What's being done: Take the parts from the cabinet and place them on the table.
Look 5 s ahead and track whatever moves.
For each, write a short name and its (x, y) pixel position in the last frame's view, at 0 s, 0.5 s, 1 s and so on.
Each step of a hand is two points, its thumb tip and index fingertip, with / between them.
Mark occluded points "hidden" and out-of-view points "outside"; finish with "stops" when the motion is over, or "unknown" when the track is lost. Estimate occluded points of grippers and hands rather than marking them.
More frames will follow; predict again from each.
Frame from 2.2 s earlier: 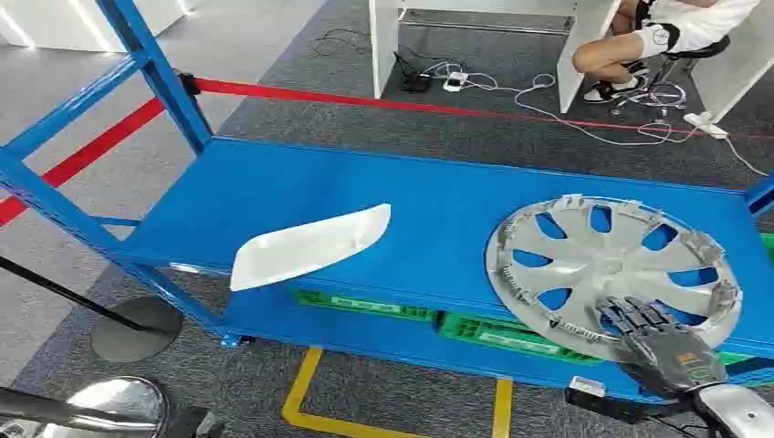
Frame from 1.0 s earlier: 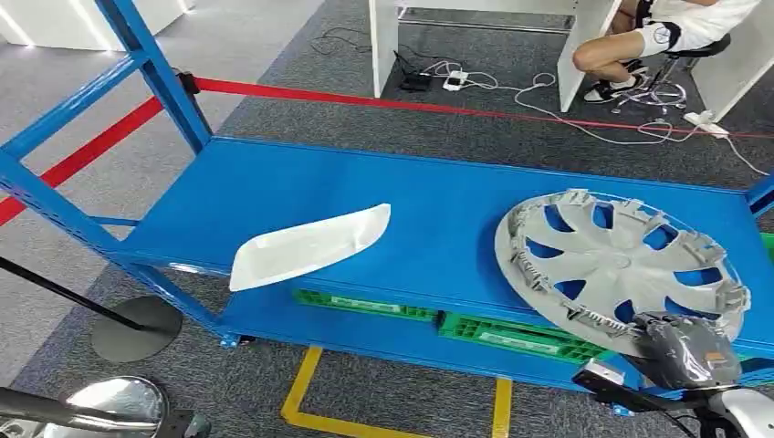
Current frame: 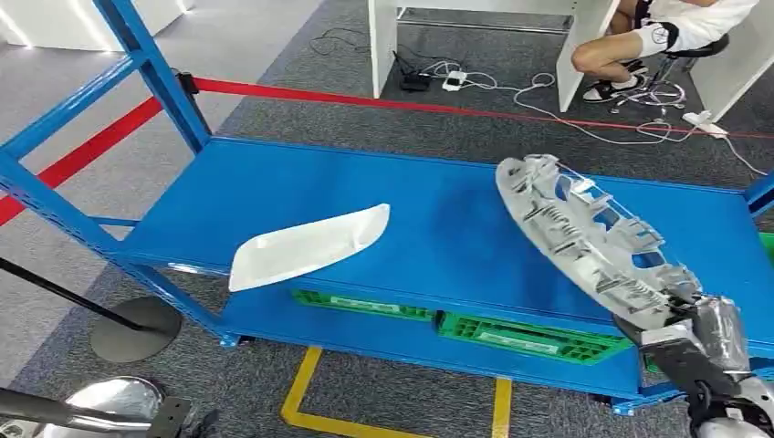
silver plastic hubcap: (600, 244) (585, 236) (575, 227) (587, 213) (608, 196) (649, 186) (647, 199) (649, 205) (641, 220) stops
right robot hand: (614, 315)/(669, 302) (628, 301)/(687, 290) (644, 288)/(707, 277) (664, 279)/(730, 268) (691, 271)/(747, 259) (745, 265)/(772, 254) (751, 274)/(772, 261) (752, 277)/(772, 264) (749, 290)/(772, 276) stops

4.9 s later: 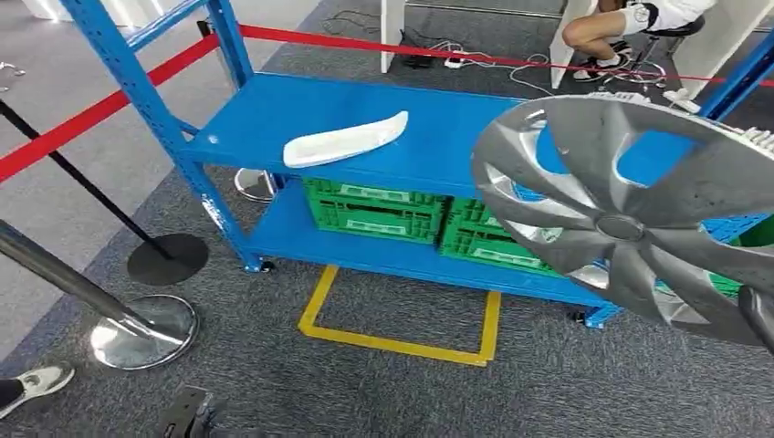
left robot hand: (230, 436)/(215, 405) (228, 436)/(214, 403) (221, 436)/(202, 401) (218, 436)/(199, 400) (218, 436)/(198, 400) (216, 436)/(195, 398) (217, 436)/(197, 397) (218, 436)/(199, 404) (217, 436)/(197, 416) (237, 434)/(198, 414) (249, 430)/(212, 405)

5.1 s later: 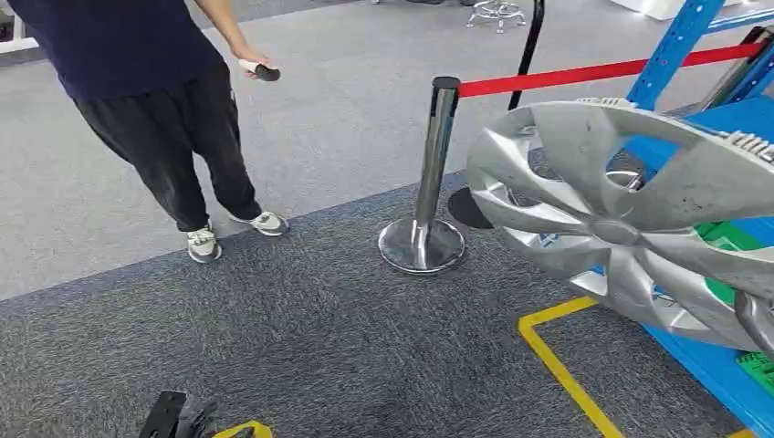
silver plastic hubcap: (629, 223) (634, 220) (639, 218) (636, 224) (631, 231) (628, 244) (616, 241) (604, 238) (609, 239) (619, 242) (629, 244)
right robot hand: (741, 293)/(772, 279) (744, 292)/(772, 278) (747, 291)/(772, 277) (744, 295)/(772, 281) (739, 300)/(772, 287) (733, 307)/(769, 294) (719, 300)/(758, 288) (705, 292)/(747, 282) (711, 295)/(752, 284) (721, 300)/(760, 288) (730, 305)/(768, 293)
left robot hand: (250, 430)/(215, 403) (251, 427)/(214, 402) (253, 424)/(213, 401) (252, 427)/(212, 404) (252, 431)/(210, 408) (254, 430)/(214, 409) (229, 433)/(191, 418) (204, 436)/(168, 428) (211, 435)/(174, 424) (225, 432)/(187, 416) (239, 430)/(201, 409)

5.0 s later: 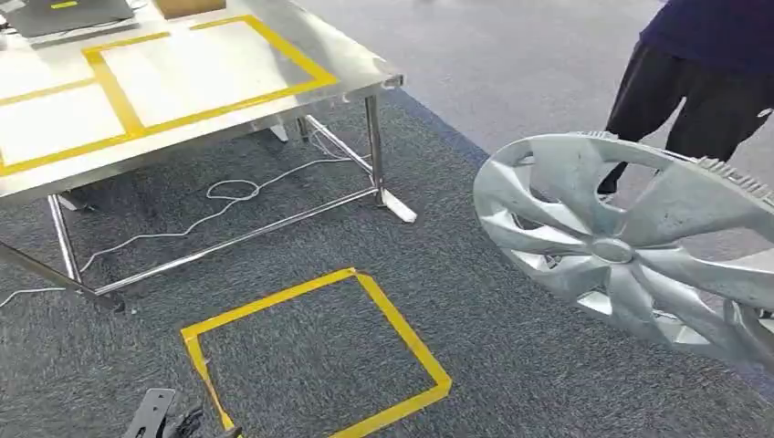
silver plastic hubcap: (629, 244) (635, 240) (633, 241) (636, 239) (639, 238) (641, 237) (643, 237) (644, 237) (647, 236) stops
left robot hand: (239, 430)/(201, 409) (239, 424)/(199, 403) (233, 419)/(191, 398) (232, 418)/(191, 397) (231, 418)/(190, 395) (230, 417)/(190, 394) (231, 417)/(192, 394) stops

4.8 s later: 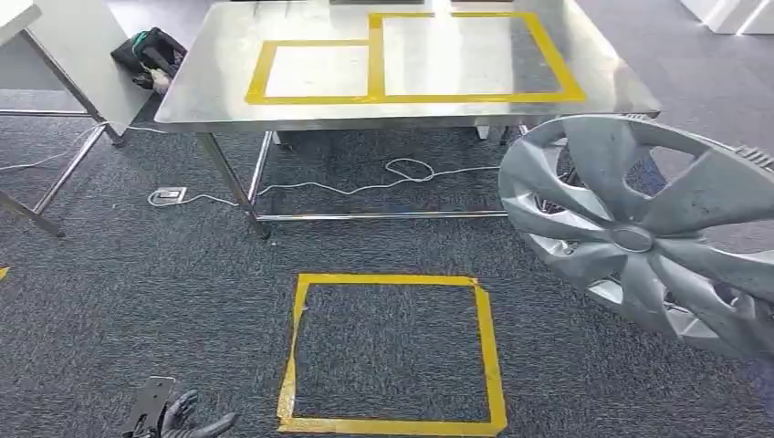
silver plastic hubcap: (649, 235) (656, 233) (659, 232) (659, 232) (659, 232) (703, 213) (747, 194) (740, 199) (740, 201) (739, 202) (751, 200)

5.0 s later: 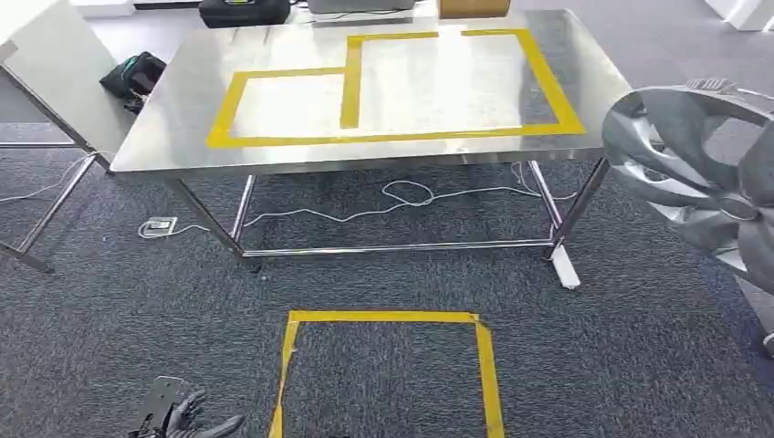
silver plastic hubcap: (751, 200) (737, 203) (739, 203) (757, 217) (772, 214) (772, 212) (769, 214) (734, 250) (710, 250) (683, 248) (645, 258)
right robot hand: outside outside outside outside outside outside outside outside outside (747, 288)/(759, 265) (699, 307)/(681, 284)
left robot hand: (242, 417)/(204, 392) (239, 420)/(201, 396) (239, 421)/(201, 397) (244, 427)/(207, 401) (259, 420)/(225, 393) (246, 415)/(214, 384) (241, 405)/(204, 385) (241, 404)/(203, 381) (241, 399)/(201, 378) (244, 401)/(203, 375) (246, 399)/(207, 374)

